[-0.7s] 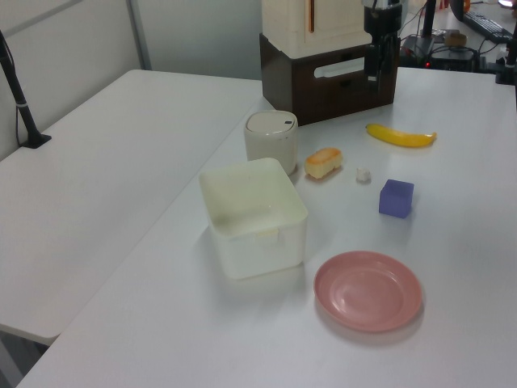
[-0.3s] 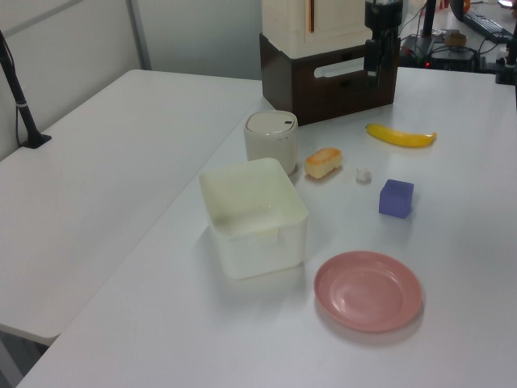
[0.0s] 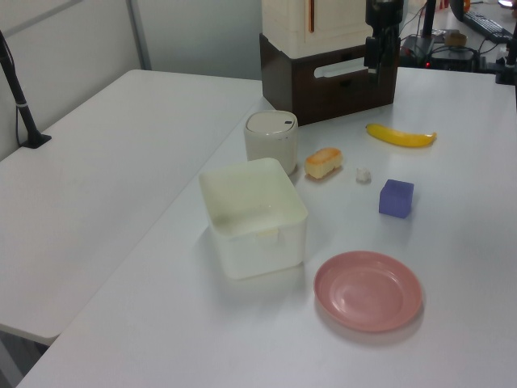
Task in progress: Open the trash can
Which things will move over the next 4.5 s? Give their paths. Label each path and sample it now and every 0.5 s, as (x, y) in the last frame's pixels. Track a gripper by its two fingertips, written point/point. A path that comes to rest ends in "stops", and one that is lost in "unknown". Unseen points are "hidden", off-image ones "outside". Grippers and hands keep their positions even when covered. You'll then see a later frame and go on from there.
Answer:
gripper: (387, 66)/(374, 82) (386, 68)/(374, 84) (385, 72)/(374, 88) (381, 83)/(372, 100) (363, 82)/(357, 92) (321, 87)/(318, 91) (291, 106)/(289, 108) (285, 120)/(285, 120) (283, 115)/(282, 115) (323, 82)/(318, 88)

